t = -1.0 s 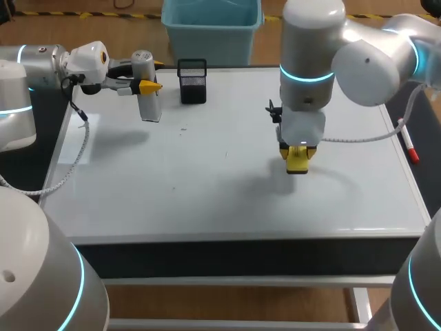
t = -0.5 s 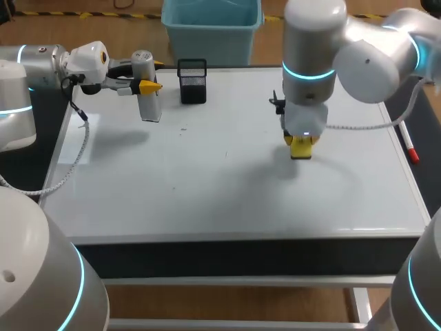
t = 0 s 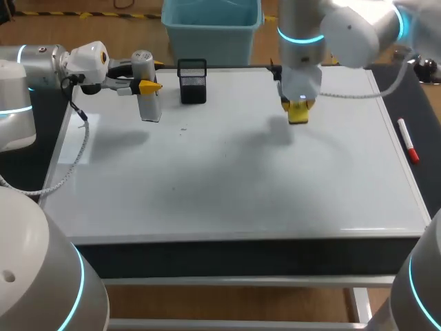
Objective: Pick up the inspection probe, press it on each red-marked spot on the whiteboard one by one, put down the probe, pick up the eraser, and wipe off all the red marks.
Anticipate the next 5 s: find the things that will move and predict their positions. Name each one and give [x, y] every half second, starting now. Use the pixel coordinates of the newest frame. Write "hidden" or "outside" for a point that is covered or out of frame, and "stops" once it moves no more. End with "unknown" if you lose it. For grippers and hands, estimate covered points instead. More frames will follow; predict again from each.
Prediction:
yellow whiteboard eraser: [297, 108] [291, 96] [286, 85] [282, 79] [282, 79] [280, 80] stops
robot's right gripper: [298, 107] [286, 85] [282, 78] [283, 80] [283, 80] [281, 81] [283, 81] [295, 70] [318, 57] [339, 45] [349, 44]

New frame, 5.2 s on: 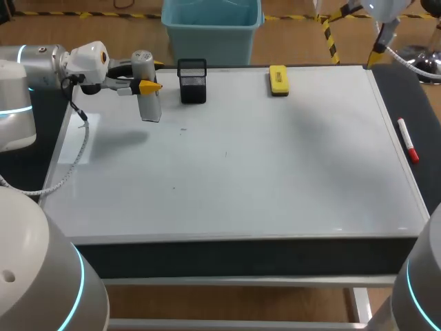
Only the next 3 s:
silver inspection probe: [147, 86] [151, 60] [167, 35] [177, 36] [185, 43] [191, 51] [192, 59]
robot's left gripper: [157, 74] [160, 46] [178, 20] [195, 21] [199, 26] [200, 37] [201, 46]

